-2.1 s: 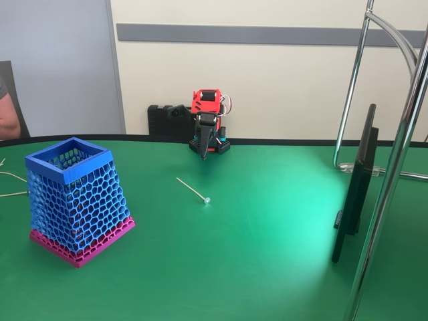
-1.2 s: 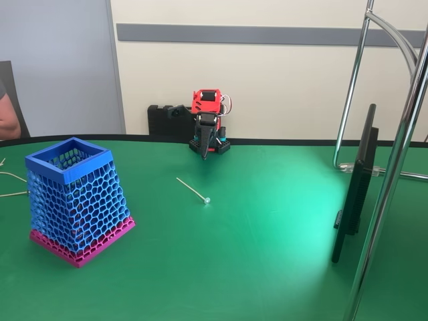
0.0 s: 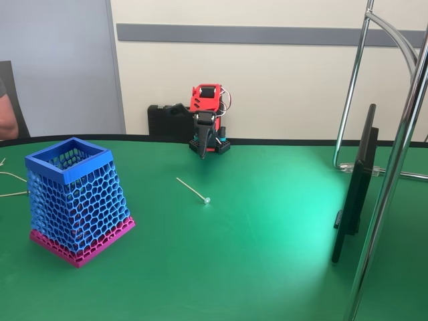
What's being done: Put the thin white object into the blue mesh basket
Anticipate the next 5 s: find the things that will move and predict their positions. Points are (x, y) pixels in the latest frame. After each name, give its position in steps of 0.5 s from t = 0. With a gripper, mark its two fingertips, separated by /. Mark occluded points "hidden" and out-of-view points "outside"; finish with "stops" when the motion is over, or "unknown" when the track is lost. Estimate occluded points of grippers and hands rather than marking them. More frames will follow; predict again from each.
thin white stick with round head: (194, 191) (194, 191) (194, 191) (194, 191) (194, 191) (194, 191) (194, 191) (194, 191) (195, 190) (193, 189) (173, 179)
black robot gripper: (202, 159)/(203, 157) (199, 165)/(200, 164) (195, 171)/(198, 171) (197, 180)/(201, 180) (199, 189)/(204, 189) (201, 196)/(206, 195) (202, 199)/(208, 199) (202, 200)/(208, 200) (203, 200)/(208, 200) (202, 197)/(206, 197) (189, 183)/(192, 183)

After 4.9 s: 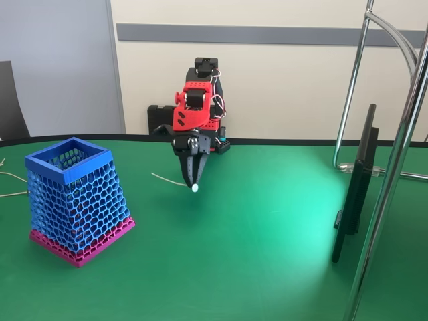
thin white stick with round head: (176, 183) (160, 165) (134, 127) (114, 121) (95, 132) (79, 151) (74, 183) (71, 202) hidden hidden hidden
black robot gripper: (190, 187)/(194, 187) (183, 168)/(186, 169) (164, 126)/(166, 132) (133, 115)/(136, 119) (106, 119)/(110, 124) (82, 123)/(88, 130) (67, 108)/(75, 117) (77, 101)/(86, 111) (127, 106)/(131, 114) (176, 110)/(177, 116) (186, 127)/(186, 130)

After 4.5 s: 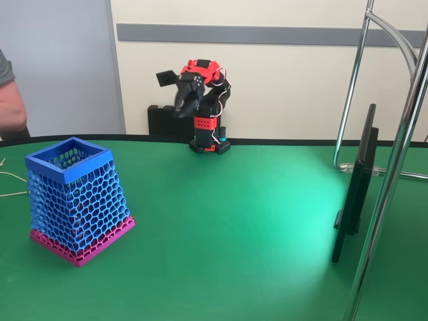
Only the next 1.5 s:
black robot gripper: (176, 110)/(177, 116) (186, 127)/(186, 130) (196, 143)/(196, 144) (206, 159)/(206, 158)

